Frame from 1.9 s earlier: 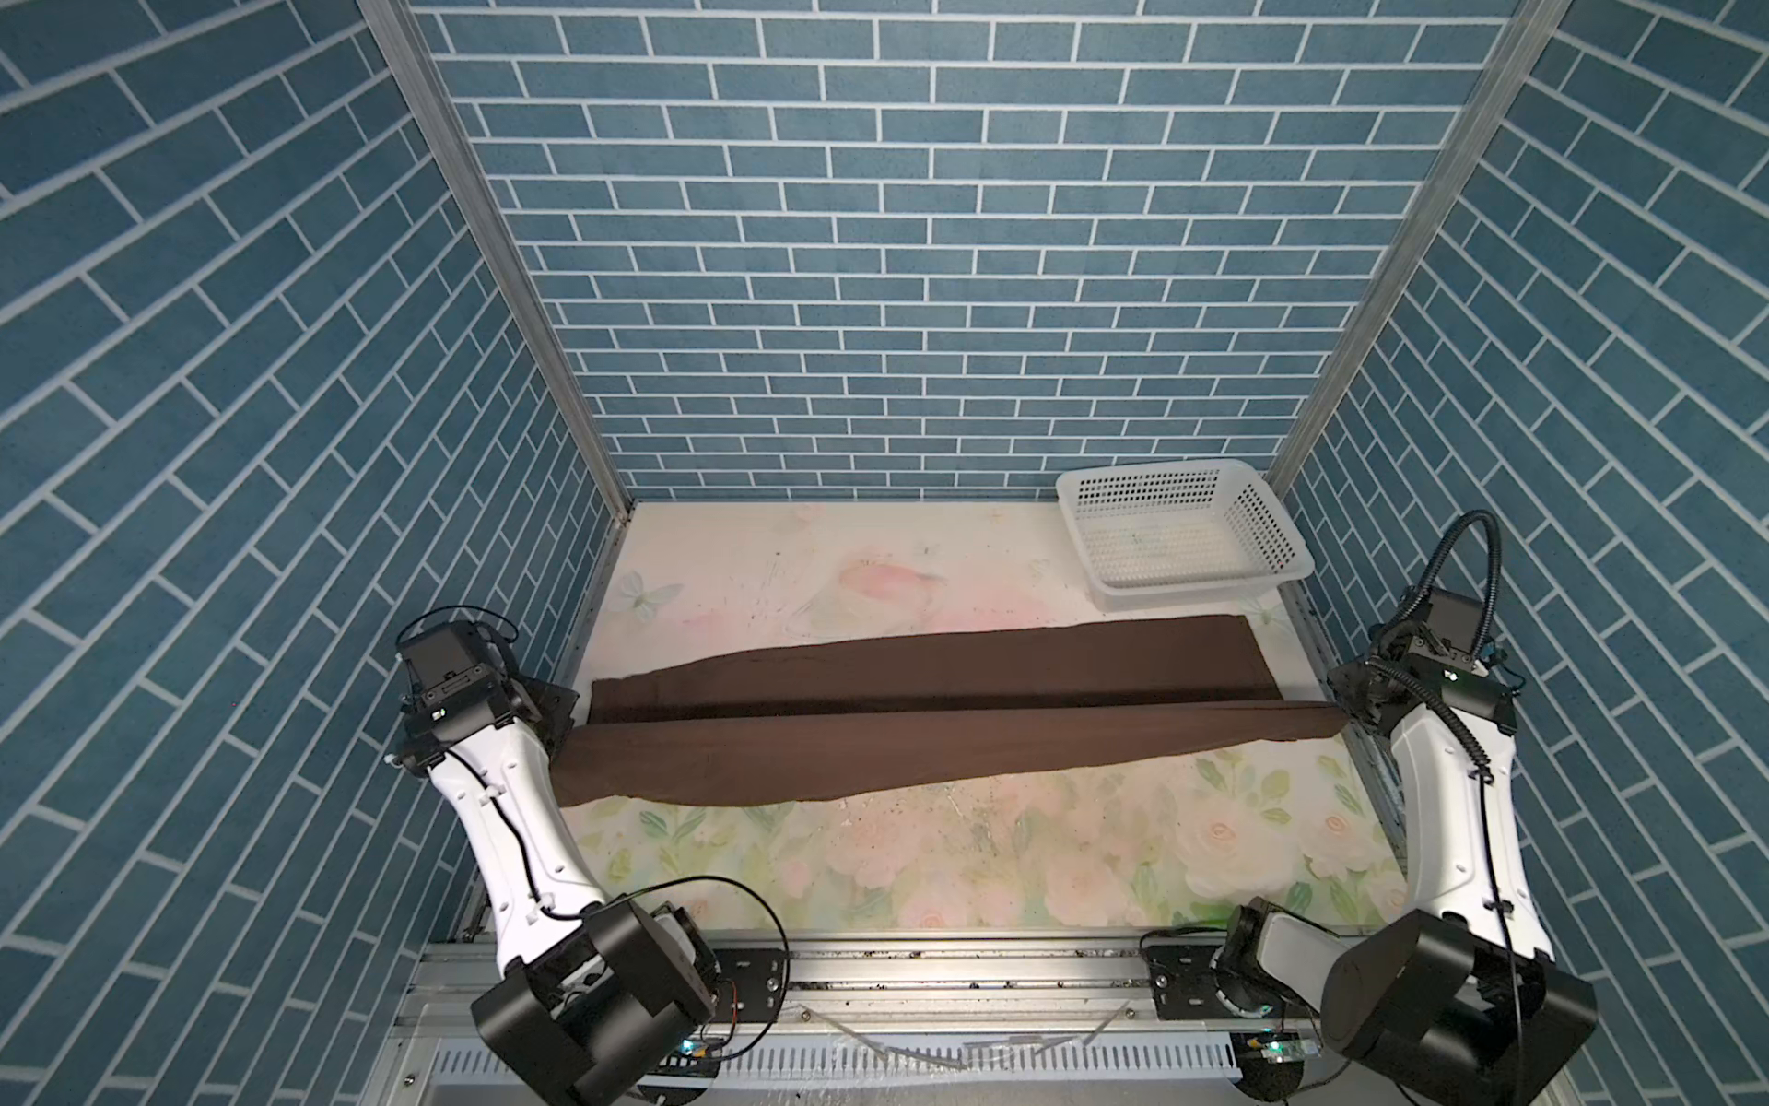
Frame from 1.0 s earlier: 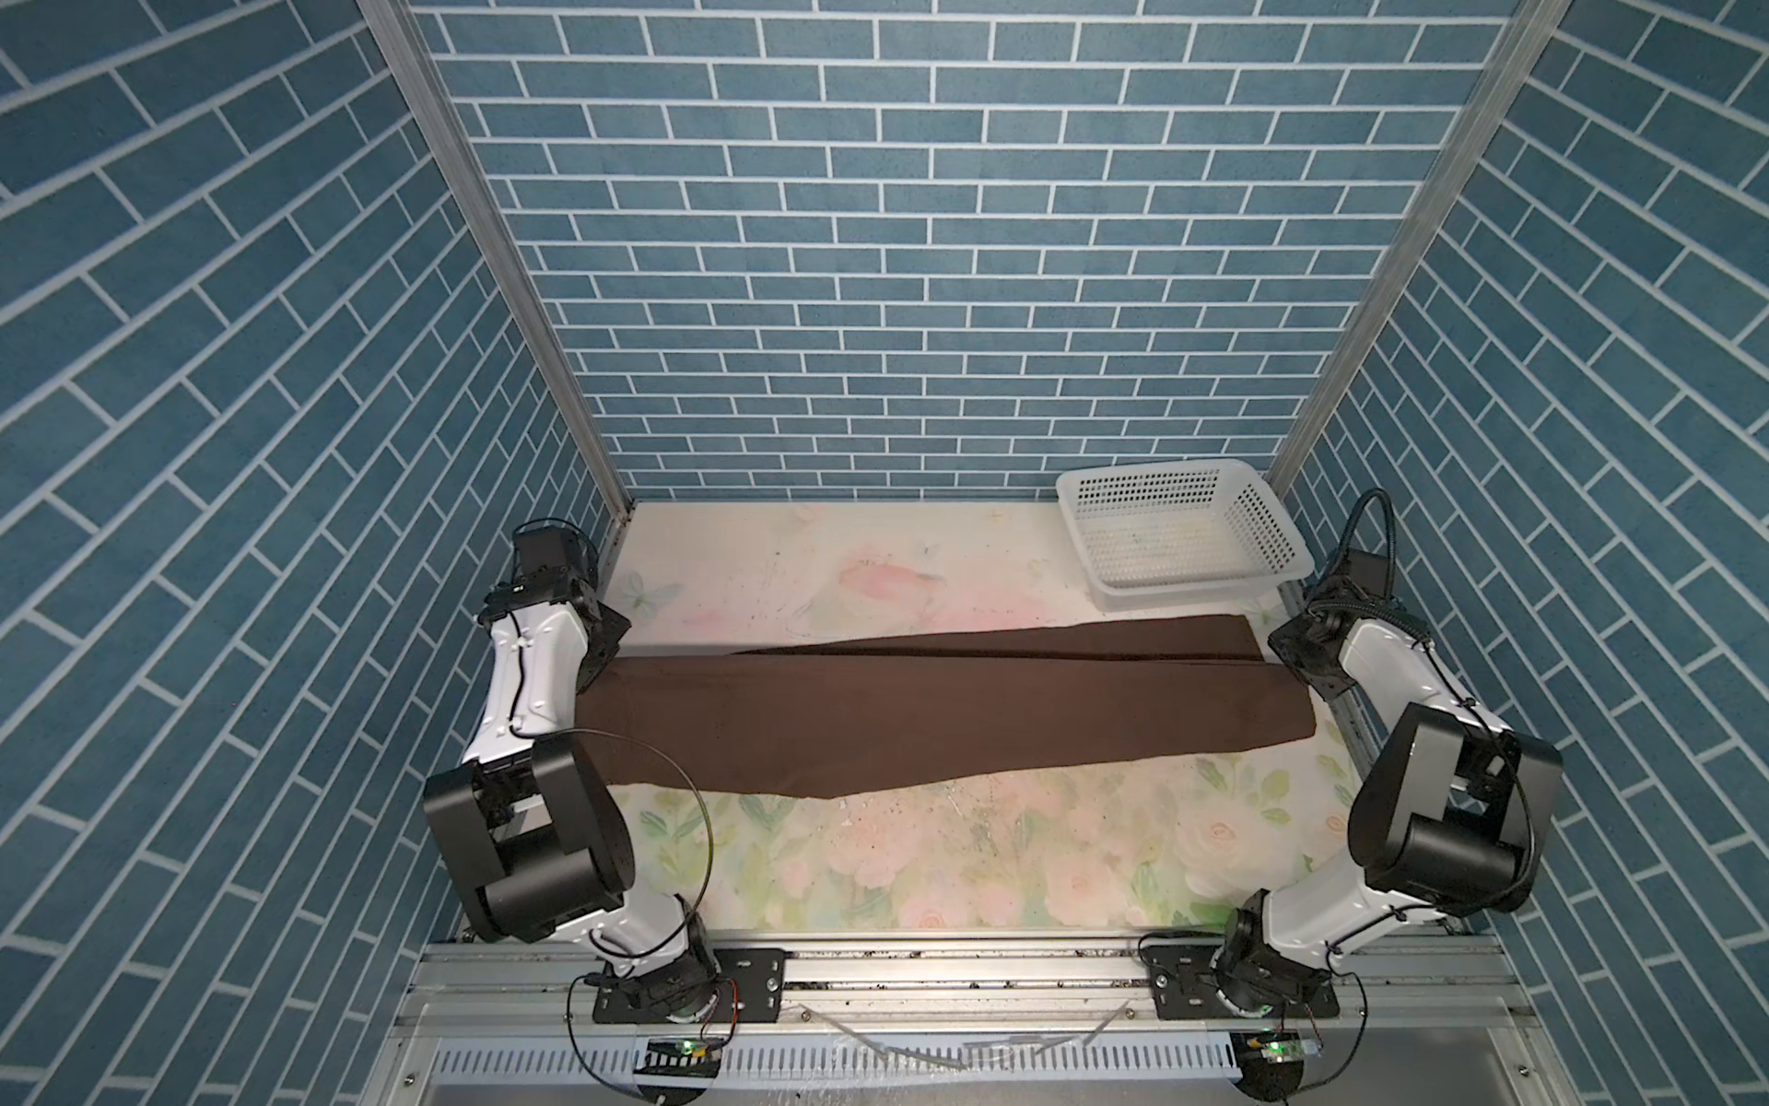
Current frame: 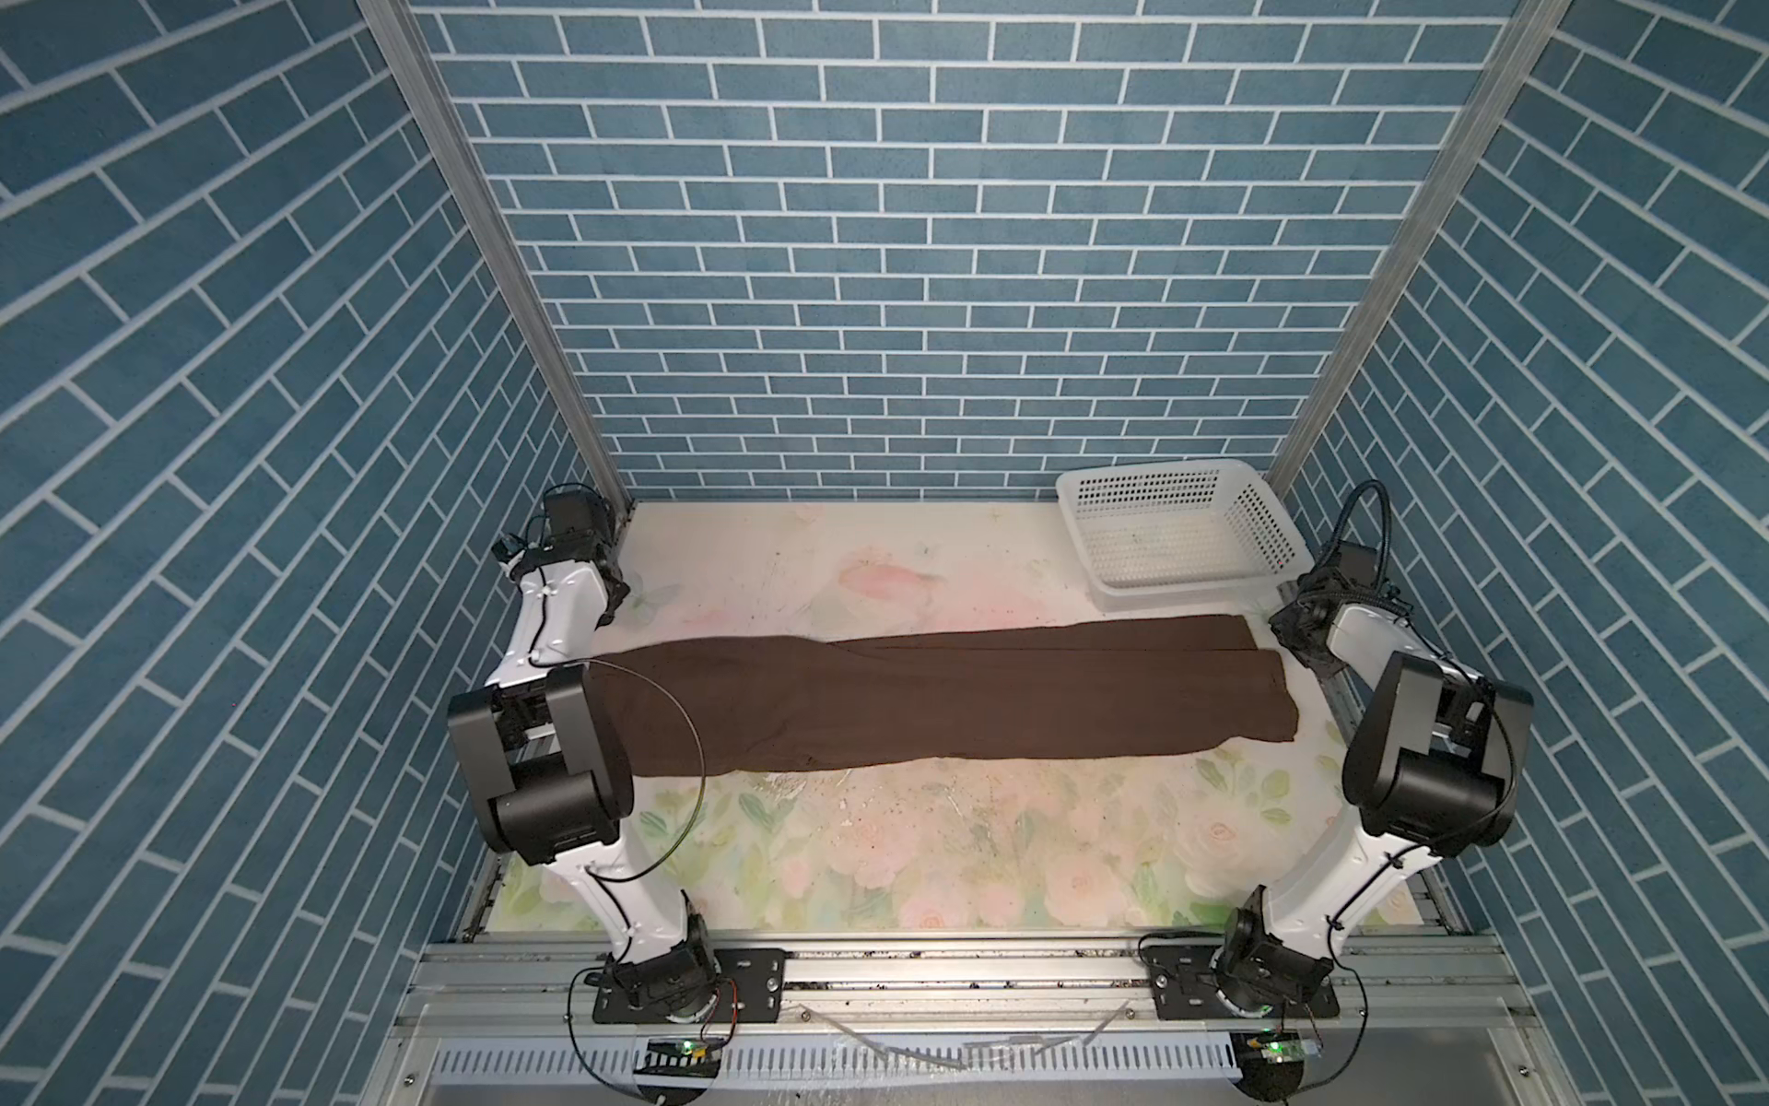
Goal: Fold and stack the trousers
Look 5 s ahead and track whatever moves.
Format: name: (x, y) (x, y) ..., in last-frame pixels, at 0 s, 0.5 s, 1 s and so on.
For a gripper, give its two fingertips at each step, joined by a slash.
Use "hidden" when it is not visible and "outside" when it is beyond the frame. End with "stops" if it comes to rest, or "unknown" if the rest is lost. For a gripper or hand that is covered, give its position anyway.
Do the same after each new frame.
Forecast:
robot's left gripper: (566, 628)/(583, 610) (655, 697)/(690, 671) (651, 770)/(682, 740) (624, 785)/(651, 754) (637, 767)/(661, 739) (644, 743)/(665, 719) (649, 737)/(669, 714) (655, 735)/(681, 711) (699, 692)/(735, 668) (859, 663)/(897, 653) (1016, 671)/(1052, 671)
robot's right gripper: (1302, 639)/(1306, 645) (1221, 677)/(1241, 692) (1211, 718)/(1229, 730) (1252, 740)/(1267, 753) (1237, 721)/(1254, 735) (1257, 703)/(1257, 703) (1277, 650)/(1293, 669) (1267, 698)/(1307, 738) (1240, 773)/(1285, 820) (1265, 768)/(1302, 815) (1287, 778)/(1290, 782)

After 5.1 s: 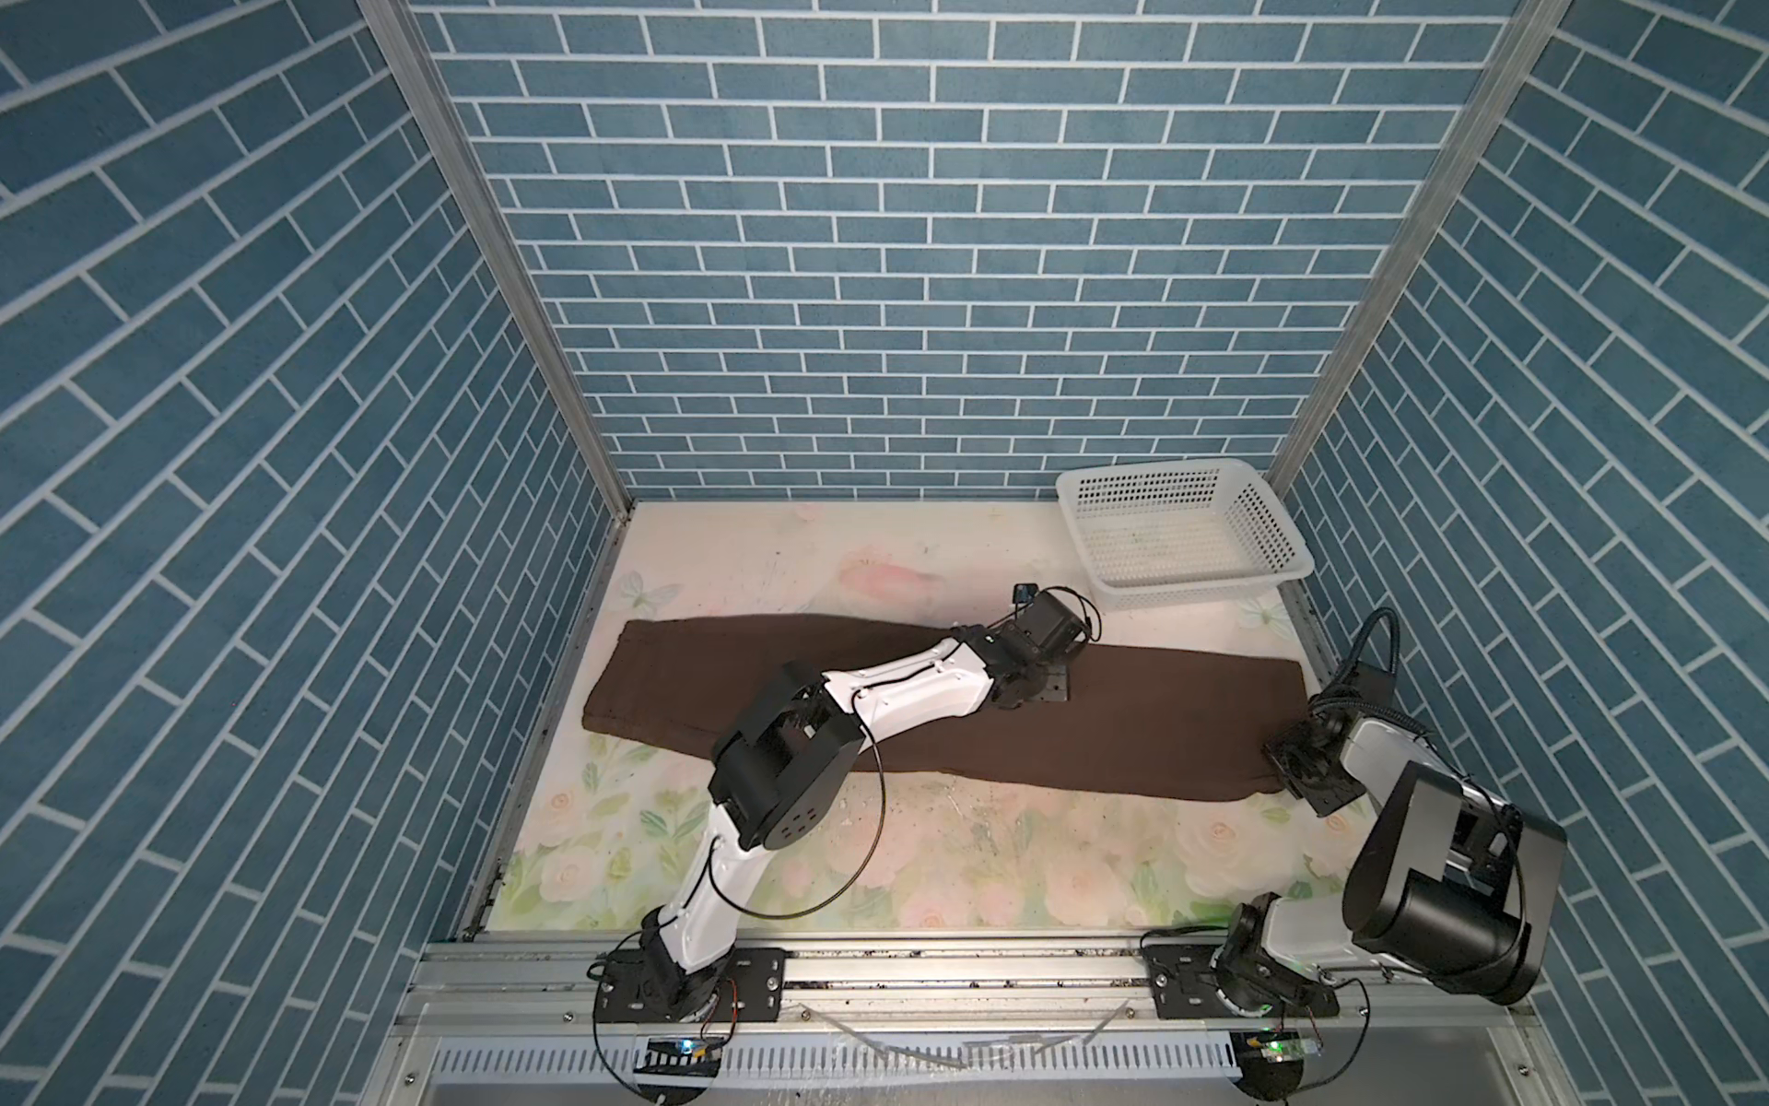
brown trousers: (943, 702) (937, 700) (926, 700) (898, 699) (872, 698) (851, 697) (842, 699) stops
robot's left gripper: (1027, 676)/(1064, 676) (1044, 692)/(1080, 692) (1029, 684)/(1064, 682) (853, 621)/(886, 602) (750, 675)/(781, 648) (744, 693)/(775, 665) (747, 700)/(783, 669) (799, 681)/(837, 654) (862, 682)/(896, 665) (893, 649)/(895, 649) (832, 658)/(861, 647)
robot's right gripper: (1288, 779)/(1288, 779) (1300, 740)/(1301, 742) (1262, 685)/(1263, 686) (1136, 637)/(1138, 637) (986, 635)/(988, 635) (935, 645)/(936, 645) (884, 705)/(901, 700) (933, 643)/(959, 638) (1056, 652)/(1081, 657) (1061, 653)/(1085, 659) (1051, 665)/(1080, 674)

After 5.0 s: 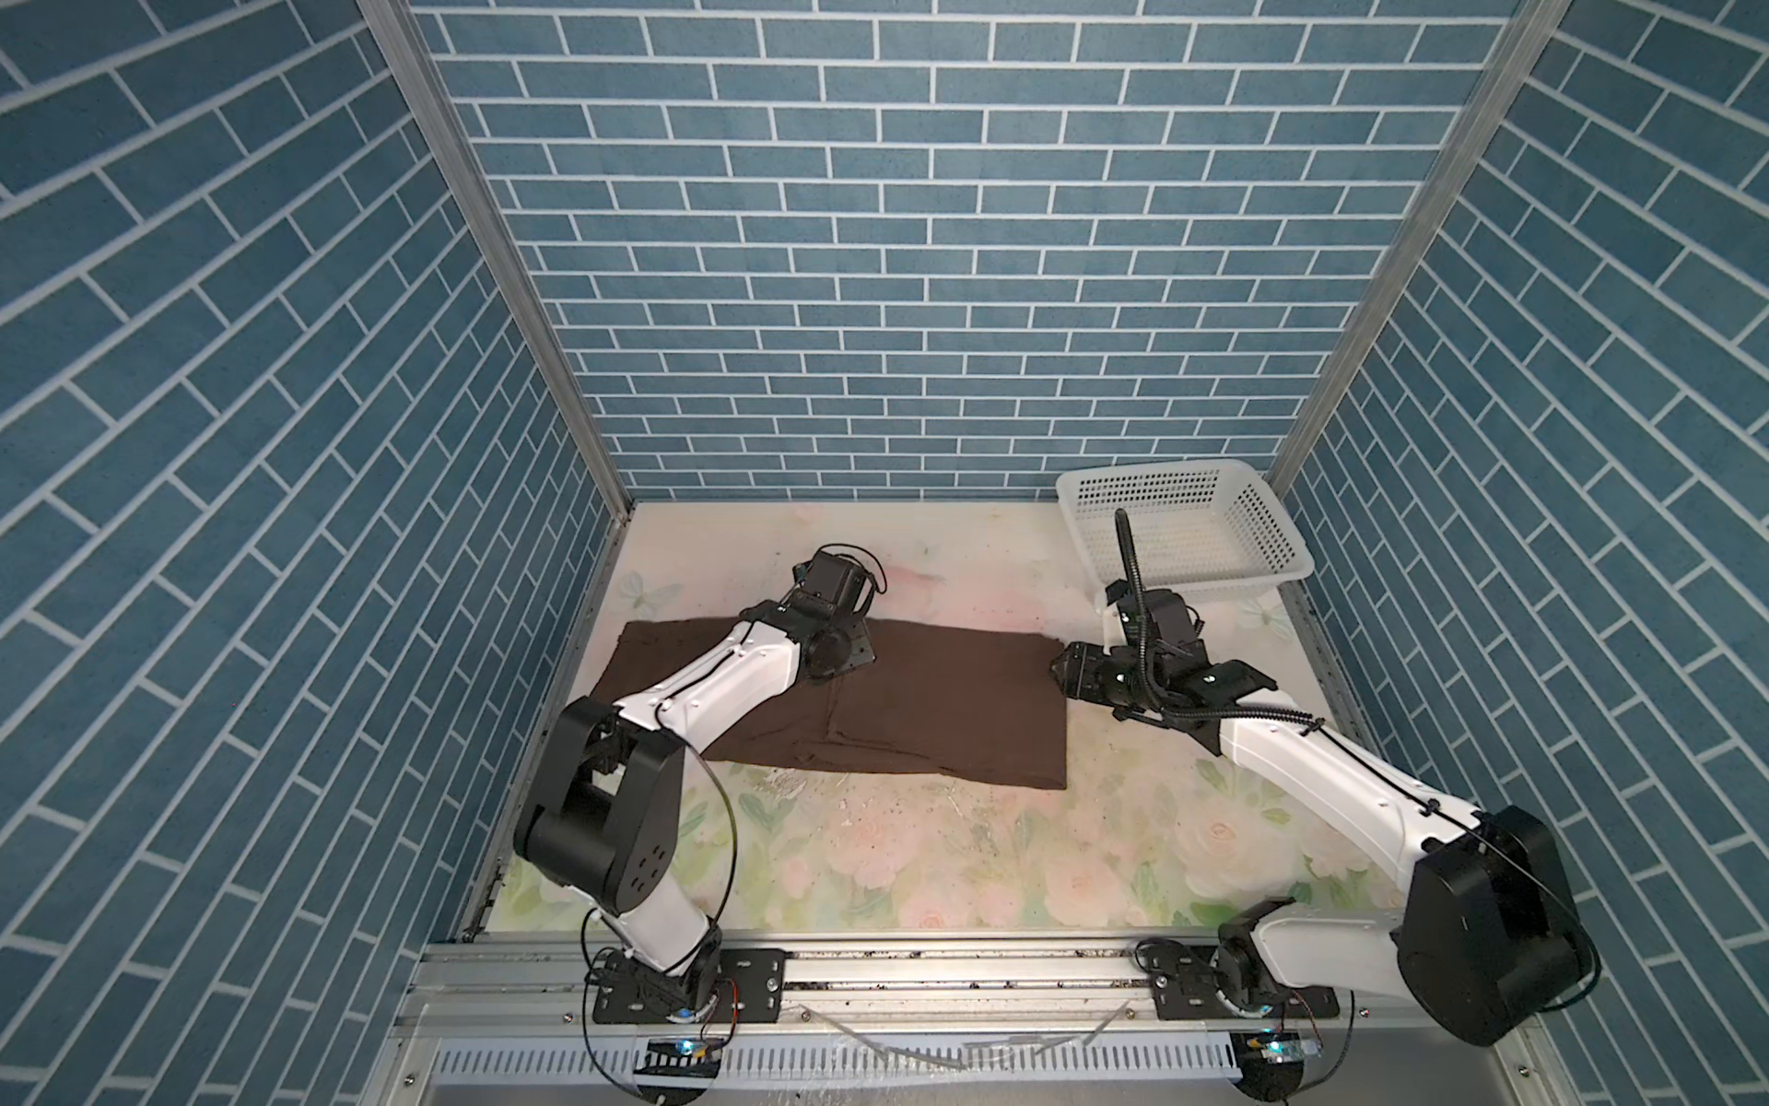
brown trousers: (832, 700) (832, 700) (832, 700) (832, 700) (832, 700) (832, 700) (869, 701) (948, 706) (975, 703) (929, 702) (890, 700)
robot's left gripper: (832, 658)/(861, 647) (823, 708)/(854, 696) (851, 718)/(855, 717) (841, 694)/(842, 694) (812, 750)/(833, 740) (862, 695)/(879, 689) (888, 727)/(902, 721) (926, 715)/(952, 706) (806, 678)/(835, 662) (733, 690)/(763, 668) (717, 714)/(747, 690)
robot's right gripper: (1051, 665)/(1080, 674) (1049, 692)/(1080, 701) (1045, 699)/(1076, 708) (1049, 701)/(1081, 710) (1056, 704)/(1092, 713) (1039, 719)/(1071, 729) (1067, 714)/(1068, 714) (1173, 672)/(1173, 673) (1163, 642)/(1164, 642) (993, 629)/(993, 629) (876, 629)/(877, 629)

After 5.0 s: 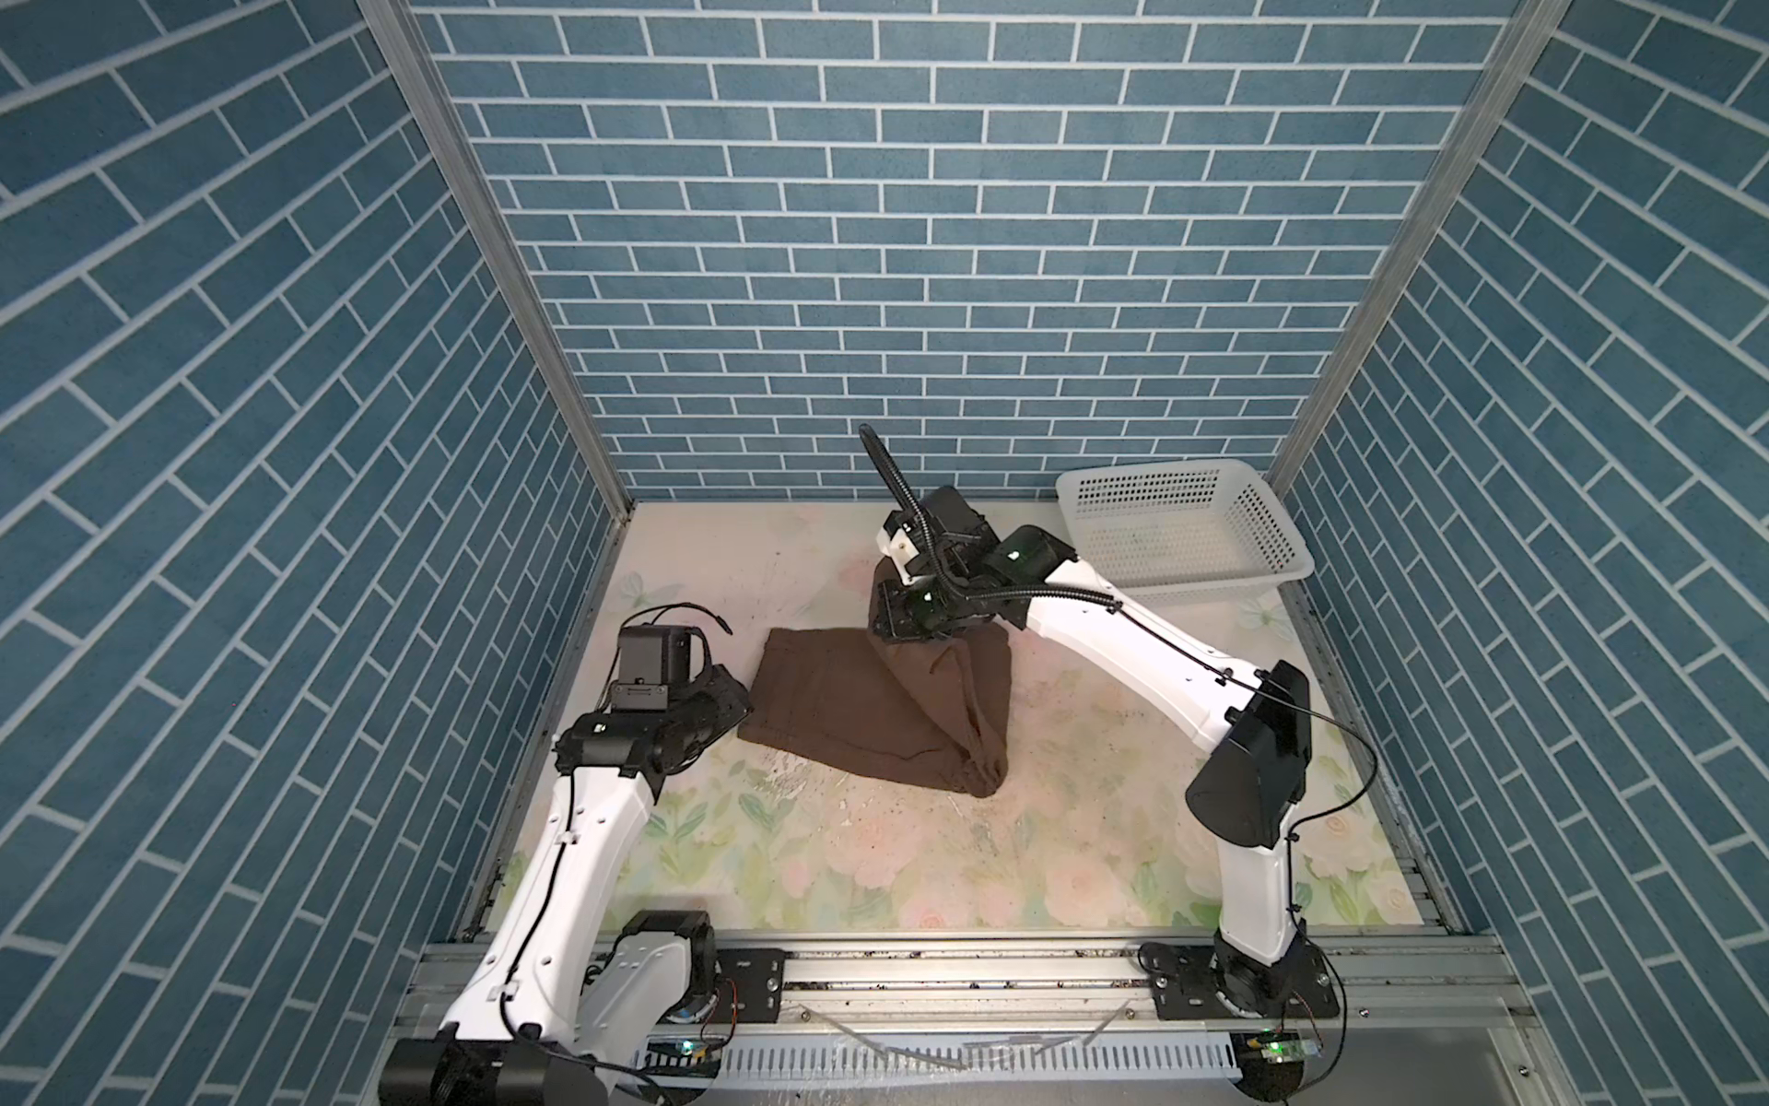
robot's left gripper: (717, 714)/(746, 691) (712, 731)/(747, 703) (733, 727)/(768, 697) (762, 732)/(794, 708) (772, 725)/(790, 711) (788, 696)/(790, 694) (753, 671)/(772, 659) (733, 681)/(764, 662) (783, 715)/(802, 703) (790, 713)/(807, 702) (741, 676)/(779, 656)
robot's right gripper: (871, 629)/(872, 629) (805, 656)/(815, 656) (813, 620)/(836, 617) (955, 693)/(963, 692) (957, 761)/(957, 761) (968, 755)/(968, 755) (986, 734)/(986, 734) (982, 740)/(982, 740) (931, 753)/(931, 753) (946, 774)/(946, 774) (1056, 685)/(1056, 685)

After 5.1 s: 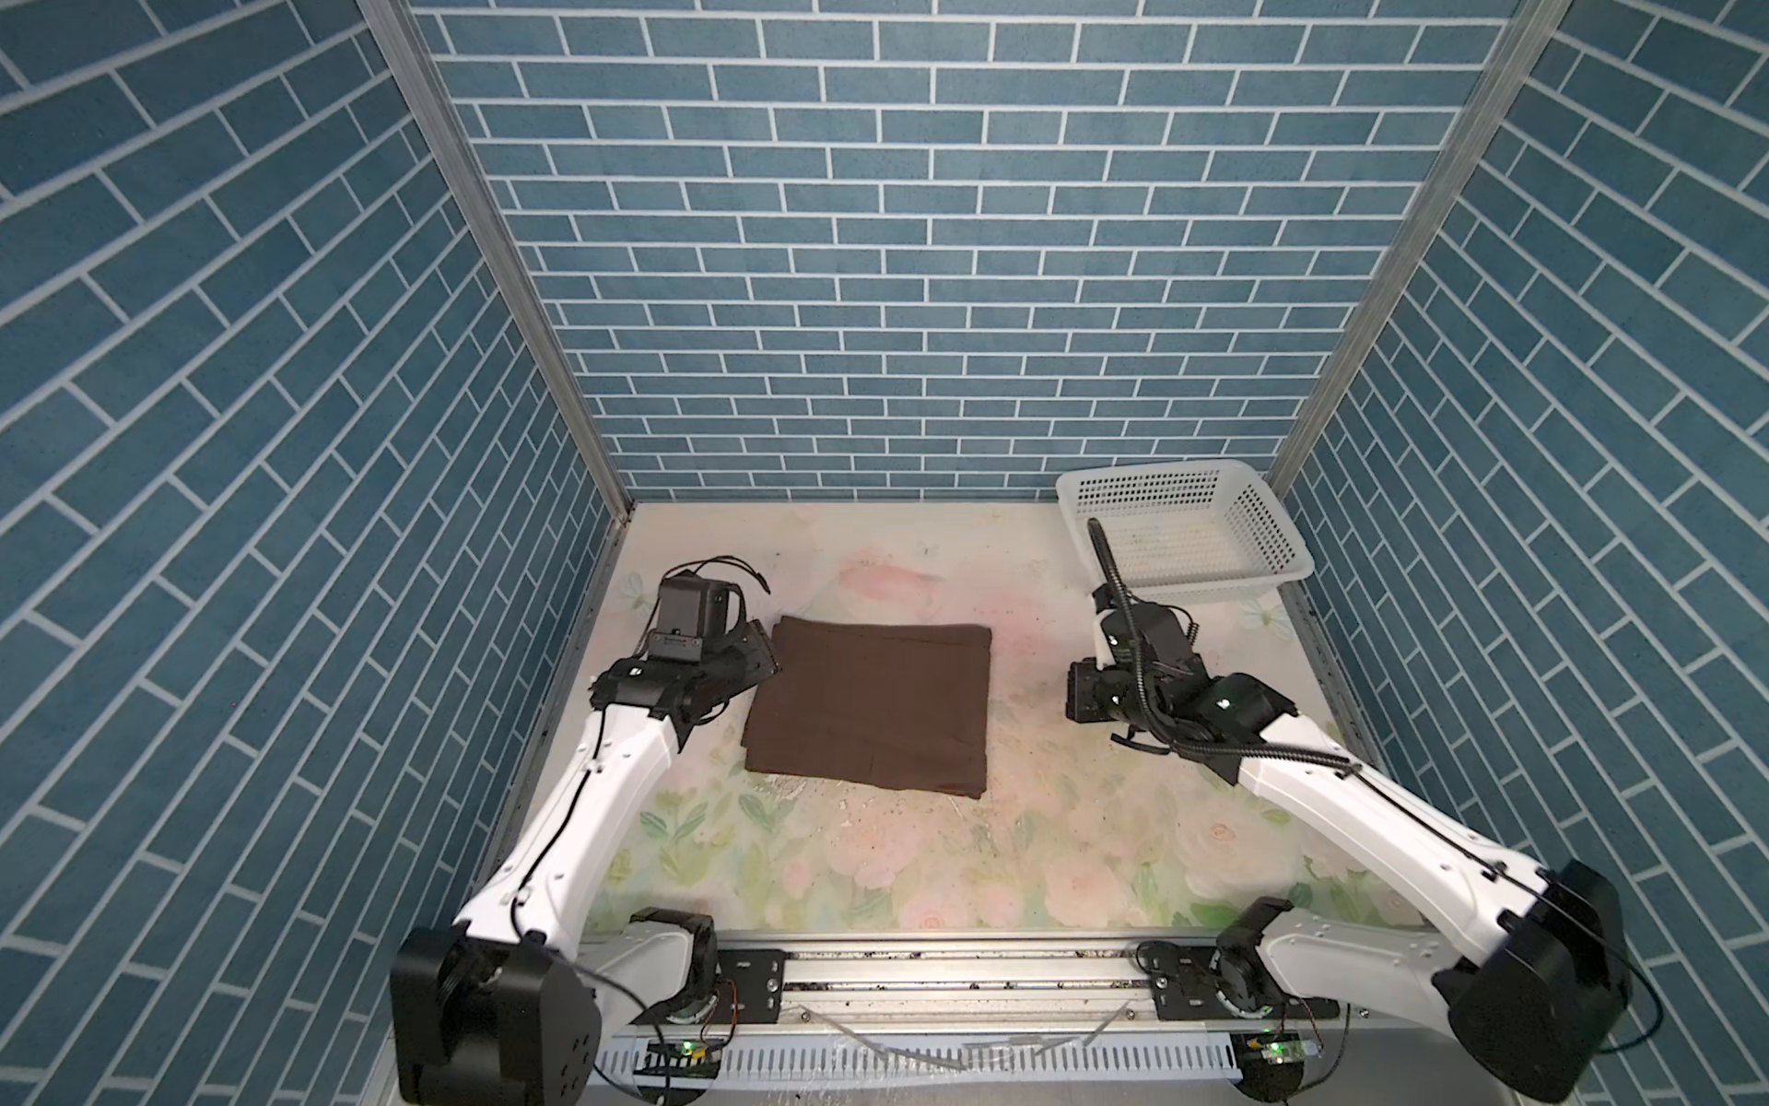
robot's left gripper: (734, 666)/(773, 645) (785, 666)/(834, 653) (876, 708)/(934, 708) (907, 725)/(975, 732) (907, 734)/(972, 738) (881, 709)/(943, 701) (837, 700)/(898, 684) (834, 683)/(897, 675) (896, 732)/(957, 748) (915, 766)/(958, 781) (913, 752)/(952, 764)
robot's right gripper: (1071, 676)/(1071, 676) (1159, 643)/(1205, 648) (1158, 642)/(1242, 651) (1158, 645)/(1241, 655) (1153, 644)/(1234, 653) stops

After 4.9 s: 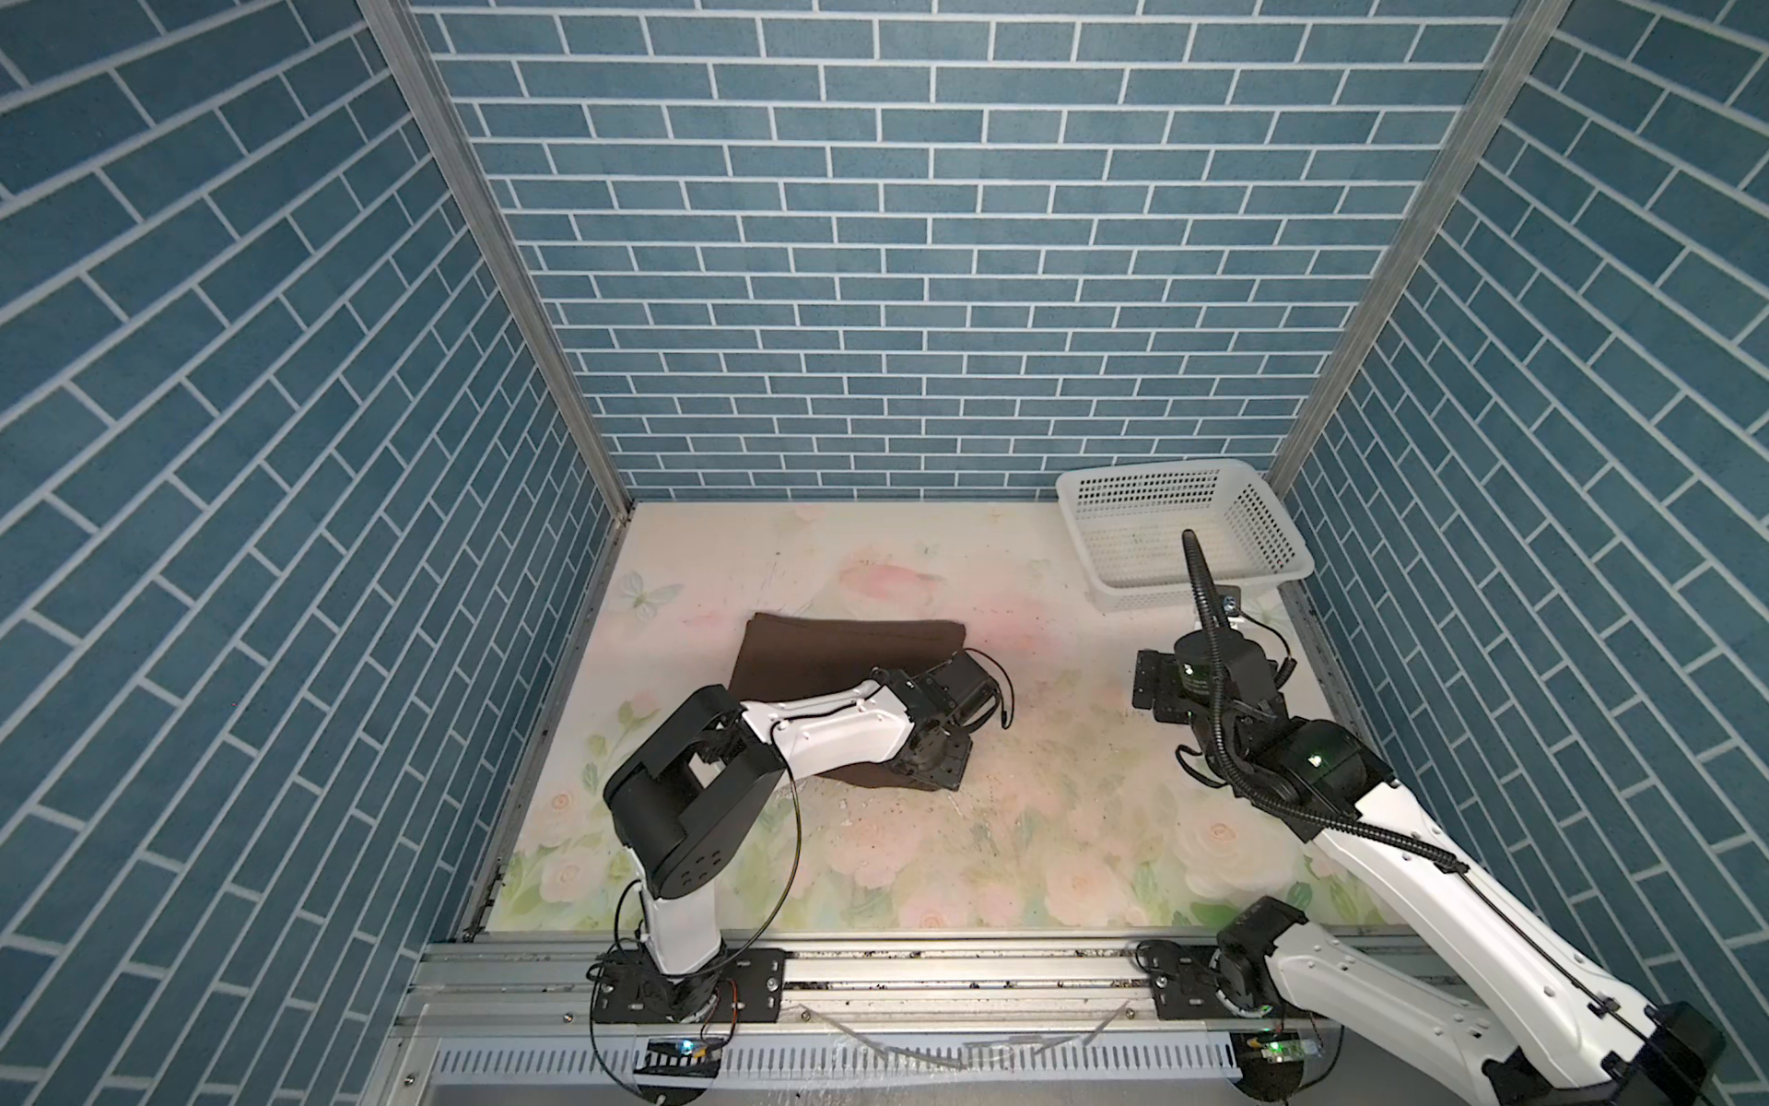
brown trousers: (843, 700) (821, 672) (807, 664) (807, 664) (807, 659) (807, 638) (807, 617) (807, 614) (807, 614) (792, 607) (768, 595)
robot's left gripper: (913, 757)/(952, 769) (893, 713)/(936, 720) (864, 698)/(916, 703) (813, 736)/(874, 734) (801, 742)/(857, 731) (818, 698)/(870, 685) (812, 680)/(862, 664) (808, 692)/(859, 674) (869, 650)/(924, 644) (855, 667)/(908, 661) (779, 656)/(829, 637)

